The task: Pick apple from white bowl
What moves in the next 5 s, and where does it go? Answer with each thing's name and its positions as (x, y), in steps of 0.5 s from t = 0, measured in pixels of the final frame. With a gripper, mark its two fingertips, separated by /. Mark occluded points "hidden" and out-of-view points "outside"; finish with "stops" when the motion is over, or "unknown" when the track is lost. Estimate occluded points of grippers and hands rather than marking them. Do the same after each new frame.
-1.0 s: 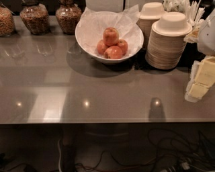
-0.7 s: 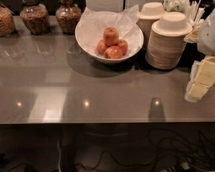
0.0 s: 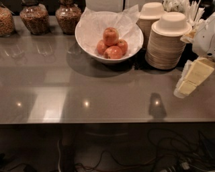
red apple: (111, 37) (111, 37) (111, 37) (111, 37) (111, 37) (111, 37) (111, 37) (111, 37) (111, 37) (113, 36) (118, 35)
robot gripper: (178, 96)/(181, 39) (157, 79)/(170, 30) (140, 62)/(152, 25) (126, 51)/(134, 22) (116, 47)/(125, 19) (109, 45)/(118, 19) (106, 48)/(117, 22) (105, 49)/(115, 26) (106, 46)/(113, 31) (109, 46)/(115, 31) (114, 46)/(120, 31)

